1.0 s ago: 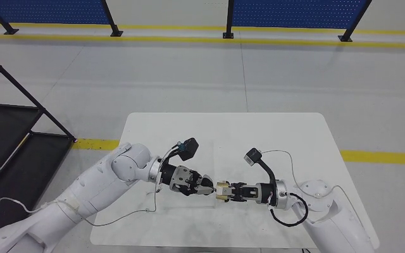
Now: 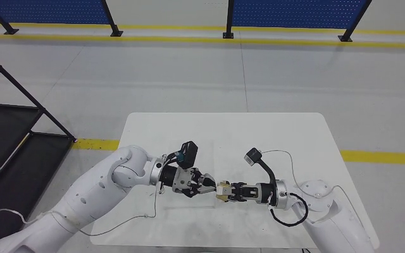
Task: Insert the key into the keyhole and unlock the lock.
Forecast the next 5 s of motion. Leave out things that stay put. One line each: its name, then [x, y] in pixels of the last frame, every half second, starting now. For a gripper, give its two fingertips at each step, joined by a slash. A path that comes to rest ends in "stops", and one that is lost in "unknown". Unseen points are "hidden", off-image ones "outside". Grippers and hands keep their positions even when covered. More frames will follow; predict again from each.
brass padlock: [228, 191] [228, 191] [228, 191] [227, 191] [228, 191] [228, 190] [230, 188] [231, 186] stops
small silver key: [217, 190] [217, 190] [217, 190] [216, 190] [216, 190] [217, 189] [219, 187] [220, 184] [224, 182] [229, 180] [235, 177]
robot's left gripper: [217, 188]/[217, 188] [216, 188]/[216, 189] [215, 189]/[215, 189] [213, 189]/[212, 189] [213, 190]/[213, 190] [213, 191]/[213, 191] [194, 159]/[193, 198] [173, 145]/[178, 192] stops
robot's right gripper: [216, 192]/[216, 192] [216, 192]/[216, 192] [216, 192]/[216, 192] [216, 192]/[216, 192] [216, 192]/[216, 192] [216, 192]/[216, 192] [216, 192]/[216, 192] [216, 192]/[216, 192] [227, 182]/[228, 182] [235, 179]/[235, 179] [232, 164]/[252, 174]

